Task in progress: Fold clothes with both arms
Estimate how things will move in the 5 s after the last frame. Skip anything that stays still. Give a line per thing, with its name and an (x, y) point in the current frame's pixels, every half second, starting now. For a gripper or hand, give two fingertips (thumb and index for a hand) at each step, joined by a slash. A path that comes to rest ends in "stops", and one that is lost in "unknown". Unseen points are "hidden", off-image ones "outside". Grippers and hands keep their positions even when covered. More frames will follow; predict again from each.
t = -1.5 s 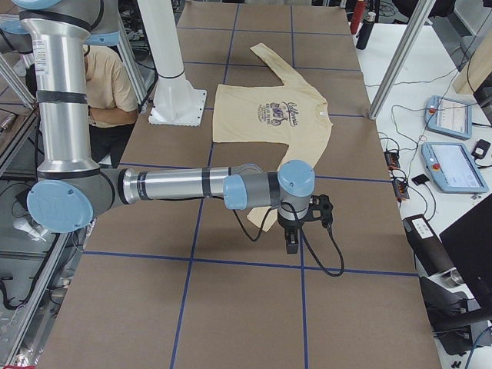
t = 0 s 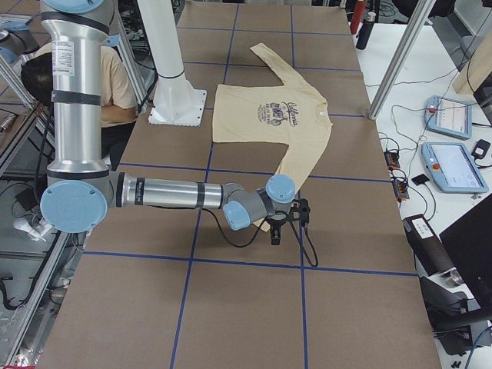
cream long-sleeved printed shirt: (278, 125) (278, 125) (278, 125) (278, 125) (278, 125) (278, 125) (279, 122) (279, 118) (278, 115) (276, 111) (275, 108)
robot's right gripper: (274, 217)/(274, 240) (271, 219)/(270, 239) (267, 218)/(266, 240) (265, 220)/(264, 239) (264, 224)/(263, 236) (264, 228)/(264, 228) (271, 202)/(271, 202) (296, 151)/(296, 151) (308, 105)/(308, 105) (313, 78)/(313, 78) (308, 71)/(308, 71)

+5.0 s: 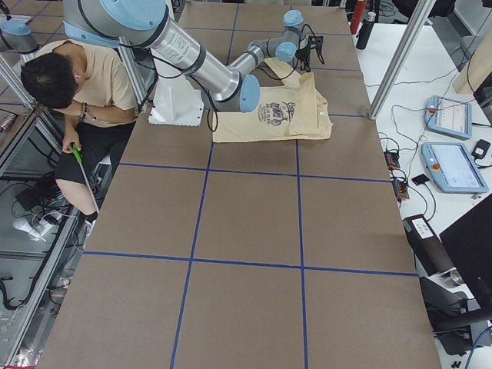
robot's left gripper: outside outside outside (284, 16)/(281, 21) (275, 30)/(273, 36) (270, 36)/(267, 41) (266, 41)/(263, 44) (264, 42)/(261, 45) (262, 43)/(260, 46) (261, 45)/(260, 46) (258, 41)/(258, 41)
robot's right gripper: (308, 72)/(308, 72) (306, 68)/(306, 70) (307, 61)/(305, 69) (297, 61)/(294, 75) (296, 73)/(292, 88) (296, 77)/(292, 92) (292, 82)/(288, 97) (291, 84)/(286, 100) (290, 87)/(286, 103) (290, 88)/(286, 104) (293, 98)/(288, 114)

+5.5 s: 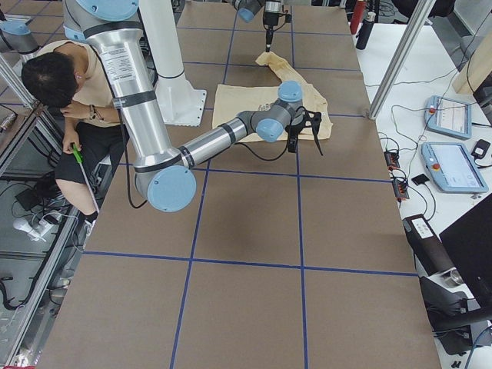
robot's left gripper: (267, 52)/(267, 52) (283, 79)/(283, 79) (297, 87)/(297, 88) (306, 98)/(306, 98) (307, 110)/(307, 110) (306, 115)/(306, 116) (301, 114)/(305, 116) (288, 93)/(291, 94) (289, 68)/(290, 69) stops
robot's right gripper: (297, 133)/(294, 151) (296, 162)/(293, 180) (295, 183)/(293, 202) (294, 186)/(293, 205) (293, 185)/(291, 204) (292, 185)/(291, 204) (292, 180)/(289, 199) (270, 145)/(263, 162) (239, 122)/(230, 137) (225, 125)/(214, 139) (221, 130)/(209, 143)

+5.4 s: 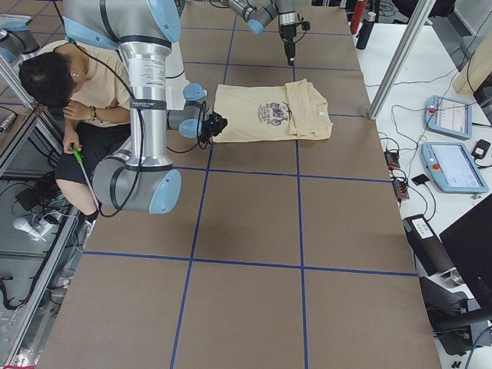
hand on the right: (70, 101)/(63, 108) (70, 101)/(63, 108) (71, 101)/(63, 108) (71, 101)/(64, 108) (71, 101)/(63, 108) (71, 101)/(63, 108) (71, 102)/(63, 108) (71, 103)/(64, 109) (72, 111)/(66, 117) (74, 125)/(69, 132) (76, 137)/(72, 144)
robot's left gripper: (290, 66)/(292, 67) (290, 66)/(292, 67) (290, 66)/(292, 67) (289, 66)/(291, 67) (275, 64)/(277, 65) (247, 71)/(249, 73) (233, 76)/(236, 80) (225, 78)/(228, 82) (219, 81)/(223, 85) (215, 83)/(219, 87) (214, 84)/(217, 88)
robot's right gripper: (220, 132)/(210, 143) (219, 134)/(210, 143) (217, 137)/(213, 141) (214, 137)/(214, 137) (208, 135)/(208, 135) stops

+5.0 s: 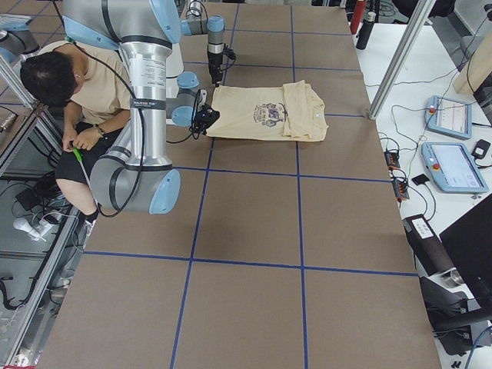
cream long-sleeved printed shirt: (268, 112) (268, 112) (268, 112) (266, 111) (264, 110) (265, 110) (273, 111) (281, 111) (286, 112) (288, 112) (291, 112)
thin stick with green handle: (85, 175) (86, 162) (87, 150) (88, 147) stops
hand on the left: (77, 146)/(71, 151) (75, 133)/(68, 139) (74, 120)/(66, 128) (75, 116)/(68, 126) (76, 112)/(70, 123) stops
hand on the right: (76, 138)/(72, 145) (73, 131)/(68, 137) (71, 125)/(65, 129) (73, 125)/(68, 130) (75, 125)/(72, 131) stops
robot's left gripper: (214, 84)/(217, 88) (214, 86)/(216, 88) (215, 87)/(216, 87) (215, 82)/(215, 82) (212, 74)/(212, 74) (220, 67)/(220, 67) (246, 63)/(246, 63) (265, 61)/(265, 61) (286, 64)/(286, 64) (301, 68)/(301, 68) (307, 74)/(307, 74)
robot's right gripper: (205, 134)/(205, 134) (205, 133)/(205, 133) (205, 133)/(205, 133) (204, 131)/(204, 131) (199, 123)/(199, 123) (208, 123)/(208, 123) (231, 121)/(230, 121) (256, 126)/(256, 126) (287, 124)/(287, 124) (304, 123)/(304, 123) (312, 131)/(311, 131)

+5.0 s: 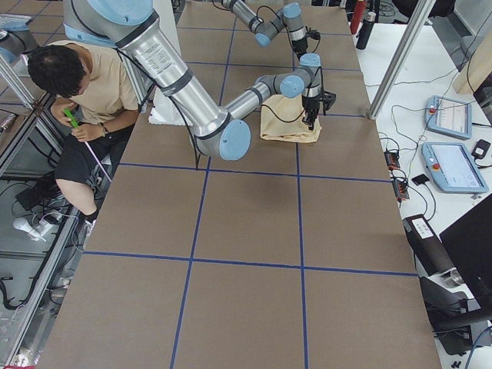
hand on the left: (75, 109)/(71, 123) (77, 119)/(69, 131) (73, 125)/(66, 136) (67, 127)/(63, 139) (64, 128)/(62, 139) (66, 126)/(64, 137) (68, 125)/(66, 134) stops
robot's left gripper: (307, 73)/(307, 74) (309, 78)/(309, 78) (309, 79)/(310, 79) (309, 78)/(310, 78) (317, 68)/(318, 69) (321, 62)/(322, 63) stops
robot's right gripper: (311, 130)/(311, 130) (314, 136)/(314, 136) (316, 134)/(315, 135) (322, 127)/(316, 134) (311, 125)/(303, 132) (284, 127)/(274, 135) (272, 131)/(262, 139) (266, 134)/(257, 141) (262, 137)/(262, 137) (264, 133)/(264, 134) (268, 136)/(263, 141)

